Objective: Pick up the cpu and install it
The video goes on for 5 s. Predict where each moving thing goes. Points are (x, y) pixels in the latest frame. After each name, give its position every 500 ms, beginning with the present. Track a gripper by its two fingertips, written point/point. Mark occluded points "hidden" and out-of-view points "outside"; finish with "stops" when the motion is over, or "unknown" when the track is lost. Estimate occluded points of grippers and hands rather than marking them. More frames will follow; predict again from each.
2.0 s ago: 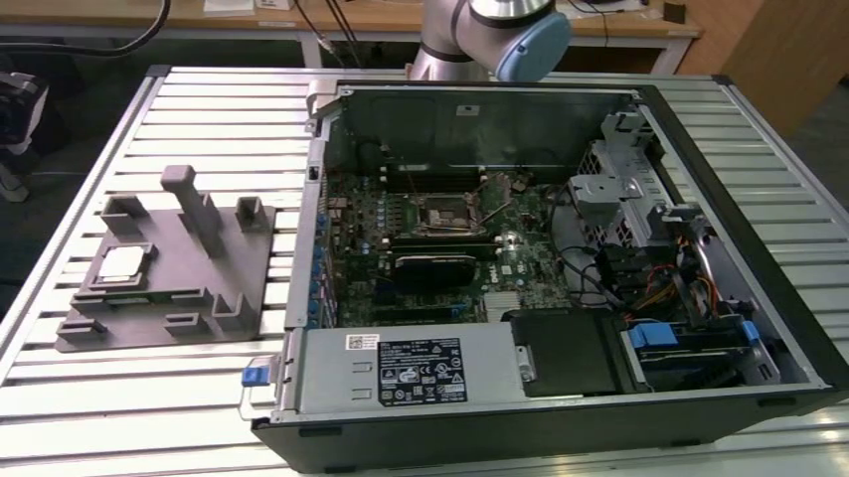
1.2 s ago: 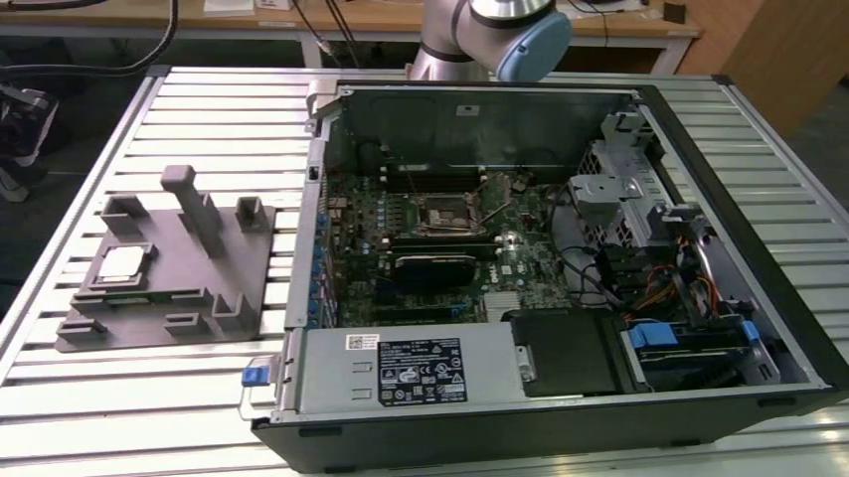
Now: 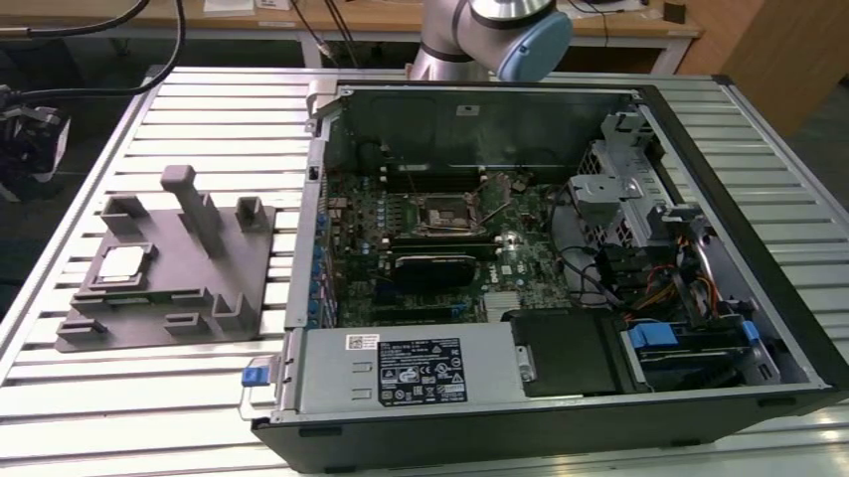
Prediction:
gripper: (64, 206)/(46, 206) (76, 208)/(39, 209) (83, 210)/(37, 213) (87, 213)/(41, 217) (93, 216)/(47, 221) (97, 220)/(53, 225) (102, 226)/(58, 230) (106, 230)/(62, 235) (111, 232)/(61, 238) stops

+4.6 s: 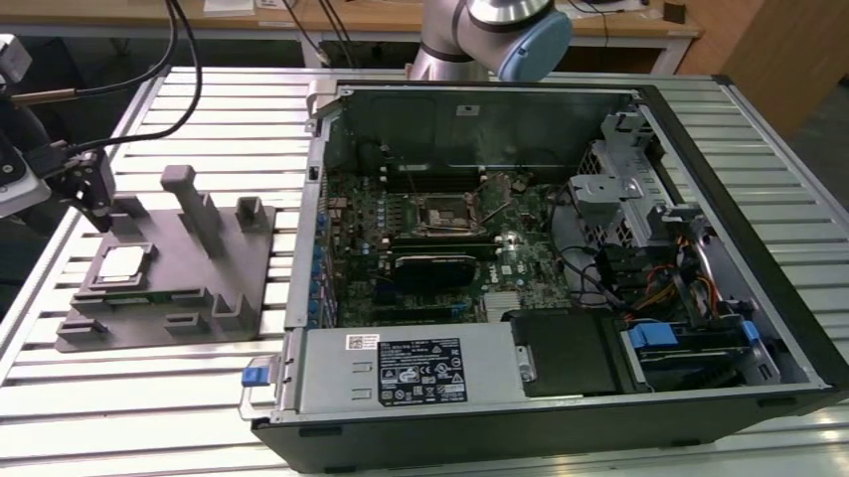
gripper: (113, 235)/(64, 241) (115, 238)/(67, 242) (117, 241)/(69, 244) (120, 245)/(73, 247) (124, 249)/(78, 250) (128, 253)/(83, 254) (132, 257)/(88, 258) (138, 261)/(93, 262) (143, 264)/(94, 265) (146, 266)/(98, 266) (149, 267)/(101, 268)

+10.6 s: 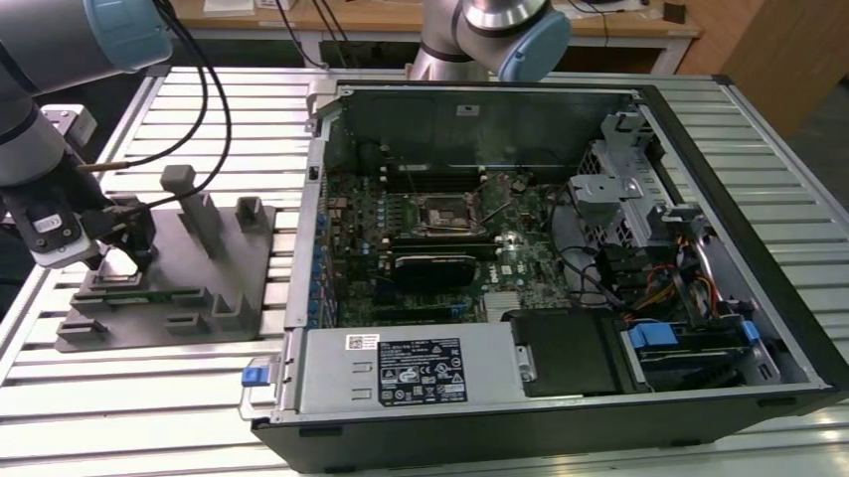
silver square CPU chip: (122, 264) (121, 263) (119, 261) (117, 258) (111, 253) (105, 248) (99, 241) (94, 235) (92, 233) stops
gripper: (151, 269)/(108, 271) (150, 269)/(109, 271) (147, 269)/(112, 270) (144, 265)/(108, 266) (140, 260)/(104, 262) (136, 255)/(99, 256) (131, 250)/(94, 251) (126, 243)/(88, 244) (126, 242)/(87, 243) stops

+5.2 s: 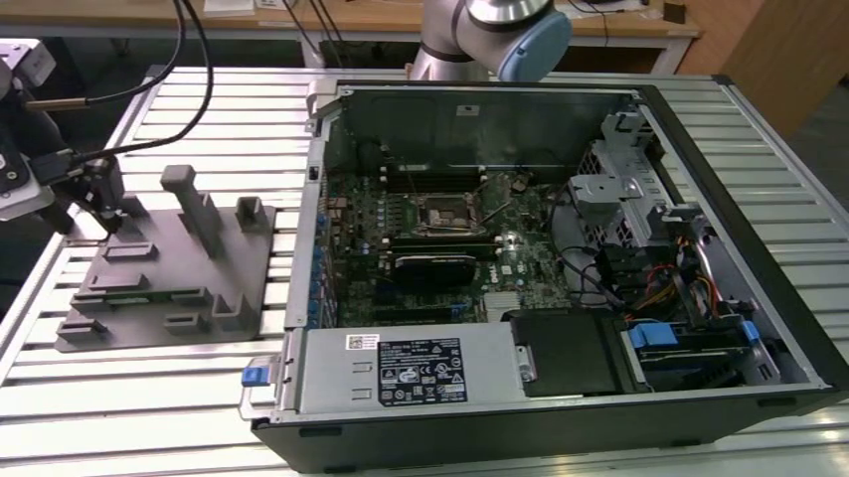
silver square CPU chip: (88, 227) (86, 224) (84, 222) (82, 219) (80, 216) (76, 212) (70, 205) (63, 198) (55, 189) (47, 180) (40, 172)
gripper: (121, 236)/(82, 237) (117, 231)/(77, 232) (117, 229)/(77, 230) (117, 229)/(77, 230) (115, 226)/(75, 227) (111, 221)/(71, 222) (106, 214)/(65, 216) (101, 208)/(59, 209) (94, 199)/(51, 200) (88, 191)/(44, 192) (83, 184)/(38, 185)

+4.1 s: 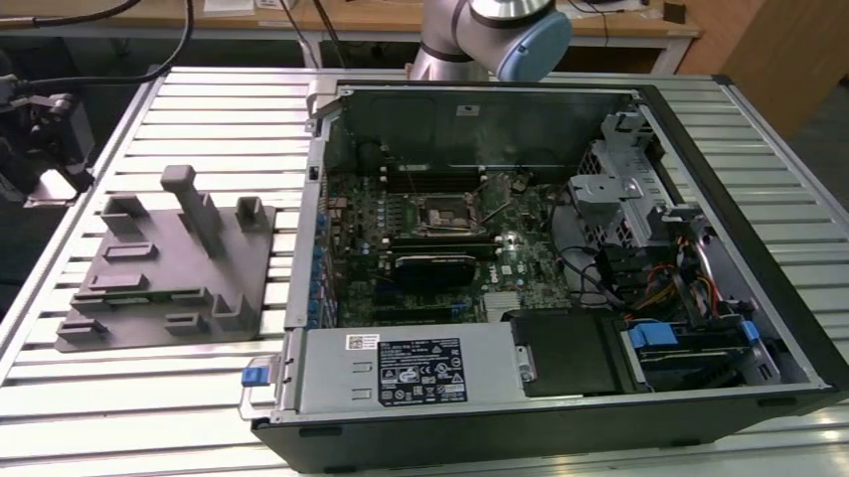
silver square CPU chip: (53, 187) (46, 179) (39, 171) (32, 163) (25, 154) (20, 144) (18, 139) (21, 136) (30, 135) (43, 135) (58, 136)
gripper: (93, 197)/(49, 198) (87, 190)/(43, 191) (82, 182)/(36, 183) (76, 175)/(29, 176) (69, 167)/(22, 168) (63, 159)/(15, 159) (59, 153)/(11, 154) (65, 151)/(17, 152) (75, 150)/(26, 151) (86, 150)/(38, 151) (100, 150)/(52, 151)

